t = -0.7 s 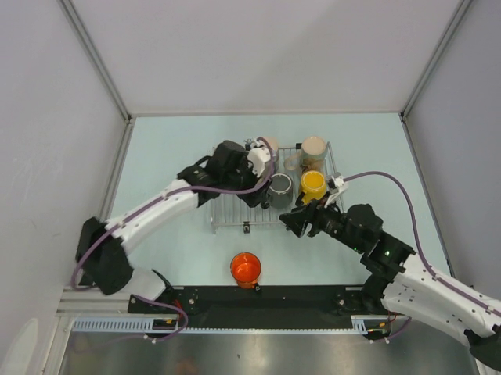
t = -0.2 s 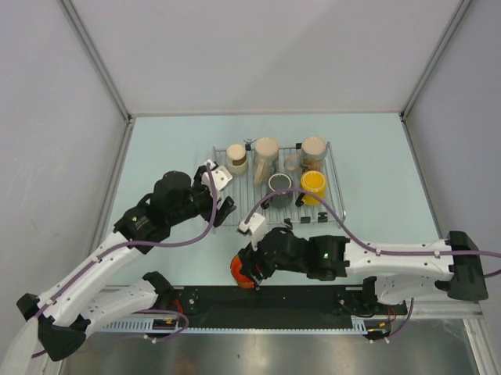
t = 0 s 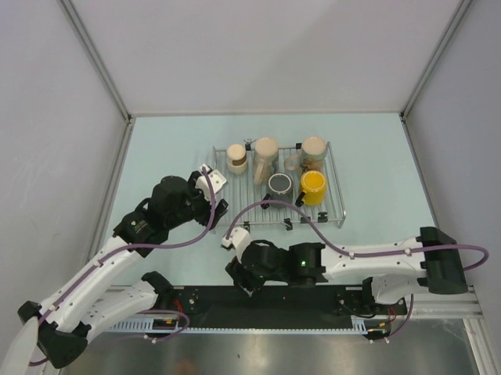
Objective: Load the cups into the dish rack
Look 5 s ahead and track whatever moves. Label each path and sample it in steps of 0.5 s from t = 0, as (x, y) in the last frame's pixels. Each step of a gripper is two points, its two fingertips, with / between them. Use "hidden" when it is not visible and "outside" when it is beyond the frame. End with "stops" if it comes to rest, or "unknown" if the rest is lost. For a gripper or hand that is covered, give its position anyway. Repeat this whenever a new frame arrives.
orange mug: hidden hidden (246, 267) (247, 259) (270, 209) (278, 183) (270, 175) (259, 169) (259, 166) (249, 165) (243, 165)
robot's left gripper: (210, 192)/(227, 209) (205, 191)/(222, 208) (200, 191)/(218, 207) (199, 187)/(218, 203) (215, 174)/(232, 193) (240, 189)/(246, 206) (247, 195)/(250, 206) (250, 200)/(253, 212) (251, 198)/(253, 210) (251, 195)/(255, 205) (247, 194)/(250, 199)
robot's right gripper: (235, 283)/(246, 268) (222, 284)/(232, 269) (227, 276)/(234, 266) (233, 266)/(234, 265) (272, 203)/(273, 203) (279, 184)/(279, 183) (260, 177)/(260, 177) (259, 168)/(259, 167) (259, 165)/(259, 164) (247, 164)/(246, 164) (241, 169)/(240, 168)

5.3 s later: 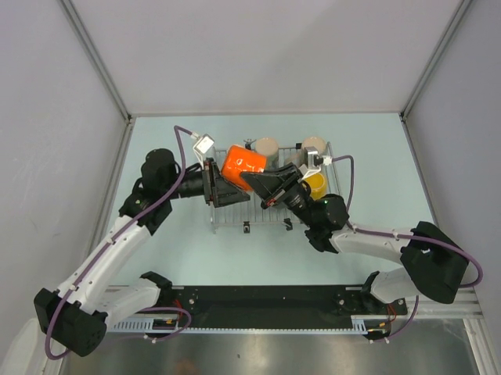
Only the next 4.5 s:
orange mug: (243, 168) (242, 170) (239, 168) (236, 170) (240, 183) stops
robot's left gripper: (246, 192)/(250, 196) (244, 192)/(245, 193) (236, 192)/(237, 193) (226, 182)/(228, 183) (227, 200)/(230, 201) (231, 204)/(233, 206) (231, 201)/(234, 203) (229, 198)/(239, 203) (217, 168)/(237, 181) (200, 165)/(224, 181)
robot's right gripper: (241, 173)/(241, 172) (241, 173)/(241, 173) (245, 192)/(245, 191) (261, 205)/(261, 204) (280, 207)/(280, 201) (279, 209)/(282, 205) (285, 206)/(290, 202) (289, 199)/(295, 196) (287, 195)/(297, 192) (293, 194)/(311, 192)

